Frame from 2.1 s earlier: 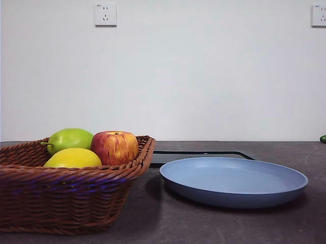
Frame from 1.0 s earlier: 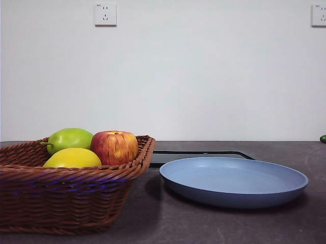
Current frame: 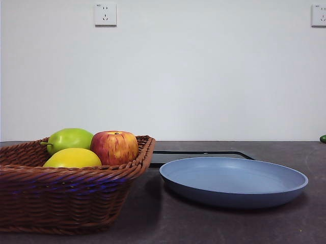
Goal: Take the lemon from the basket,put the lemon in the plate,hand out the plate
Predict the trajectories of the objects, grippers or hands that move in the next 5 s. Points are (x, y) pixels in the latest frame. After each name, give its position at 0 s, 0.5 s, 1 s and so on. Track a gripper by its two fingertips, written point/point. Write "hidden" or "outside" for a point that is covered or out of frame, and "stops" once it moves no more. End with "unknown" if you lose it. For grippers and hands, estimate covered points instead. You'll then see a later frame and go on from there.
yellow lemon: (72, 164) (72, 164) (72, 164) (72, 164) (72, 164) (72, 164) (72, 164) (71, 165) (82, 119) (129, 71) (180, 72)
blue plate: (234, 182) (234, 182) (234, 182) (234, 182) (235, 183) (234, 113) (236, 74) (237, 75) (242, 81) (237, 103) (221, 123)
left gripper: outside (0, 38)/(9, 14) (17, 28)/(32, 1) (18, 27)/(33, 0) (16, 29)/(32, 1) (21, 61)/(52, 25) (53, 135)/(91, 126) (47, 166)/(90, 173) (57, 123)/(101, 130) (103, 76)/(151, 80) (154, 79)/(202, 80)
right gripper: outside outside (299, 127)/(320, 139) (283, 169)/(308, 179) (288, 181)/(297, 182) (285, 113)/(294, 114) (289, 76)/(298, 77) (290, 77)/(298, 78) (295, 81)/(304, 82) (295, 100)/(303, 101) (285, 119)/(294, 121)

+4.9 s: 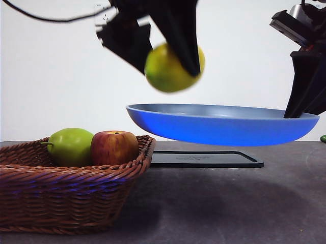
yellow lemon: (174, 67) (202, 91) (205, 96) (195, 103) (196, 128) (195, 142) stops
blue plate: (223, 124) (214, 118) (212, 120) (197, 119) (198, 136) (197, 151) stops
left gripper: (148, 75)/(196, 75) (176, 94)/(226, 97) (180, 75)/(221, 62) (94, 0)/(126, 8) outside outside outside (41, 0)/(81, 12) (22, 0)/(64, 8) (26, 36)/(57, 1) (27, 45)/(53, 0)
right gripper: (286, 120)/(295, 122) (281, 113)/(290, 115) (276, 115)/(285, 116) (248, 114)/(255, 117) (237, 135)/(241, 137) (236, 142)/(242, 144) (242, 100)/(256, 106) outside outside outside outside

